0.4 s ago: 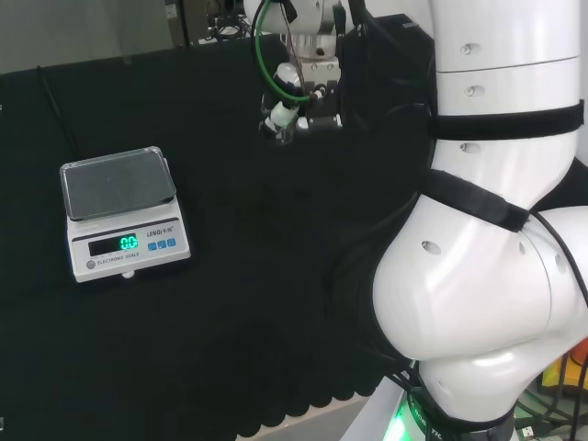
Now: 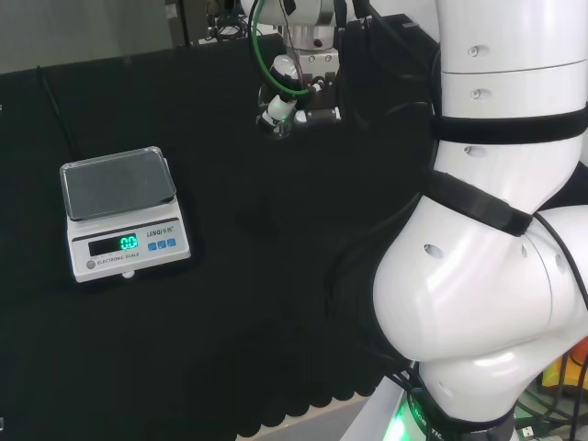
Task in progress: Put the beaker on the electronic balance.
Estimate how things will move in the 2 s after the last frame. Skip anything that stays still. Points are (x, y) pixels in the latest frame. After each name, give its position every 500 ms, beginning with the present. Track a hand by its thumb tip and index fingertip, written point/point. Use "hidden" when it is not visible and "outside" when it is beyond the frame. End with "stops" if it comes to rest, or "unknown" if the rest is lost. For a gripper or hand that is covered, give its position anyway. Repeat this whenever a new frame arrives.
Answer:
clear glass beaker: (277, 115) (242, 111) (174, 118) (145, 150) (131, 162)
five-fingered robot hand: (263, 125)/(267, 96) (229, 124)/(231, 93) (164, 133)/(161, 99) (137, 165)/(131, 129) (122, 173)/(117, 136)

